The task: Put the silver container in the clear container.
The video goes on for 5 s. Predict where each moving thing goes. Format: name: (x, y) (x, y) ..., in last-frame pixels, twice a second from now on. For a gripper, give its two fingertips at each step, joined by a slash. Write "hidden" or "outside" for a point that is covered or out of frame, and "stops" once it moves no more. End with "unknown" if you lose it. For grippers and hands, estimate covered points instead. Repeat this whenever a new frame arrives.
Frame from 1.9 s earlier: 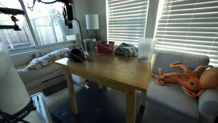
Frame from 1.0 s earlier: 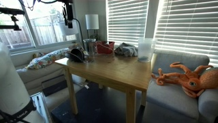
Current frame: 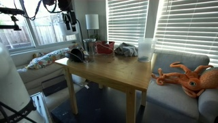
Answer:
silver container: (90, 47) (90, 47) (90, 47) (90, 47) (90, 47) (89, 45) (88, 43) (87, 36) (89, 30) (91, 28) (105, 23)
gripper: (74, 31)/(69, 30) (83, 34)/(77, 33) (86, 37)/(79, 37) (88, 40)/(80, 40) (87, 42)/(83, 42) (86, 41)/(86, 41) (85, 39)/(85, 39) (83, 30)/(82, 30) (84, 23)/(84, 23) (85, 22)/(84, 23) (99, 18)/(99, 18)

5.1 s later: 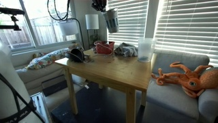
silver container: (112, 21) (132, 18) (142, 19) (145, 25) (145, 33) (145, 39) (146, 43) (145, 46) (145, 49) stops
gripper: (106, 15)/(106, 16) (127, 12)/(126, 12) (137, 13)/(136, 13) (139, 20)/(139, 20) (139, 27)/(139, 27) (141, 32)/(140, 32) (142, 39)/(141, 39) (144, 36)/(138, 36) (139, 24)/(129, 26) (123, 18)/(112, 21) (109, 17)/(97, 20)

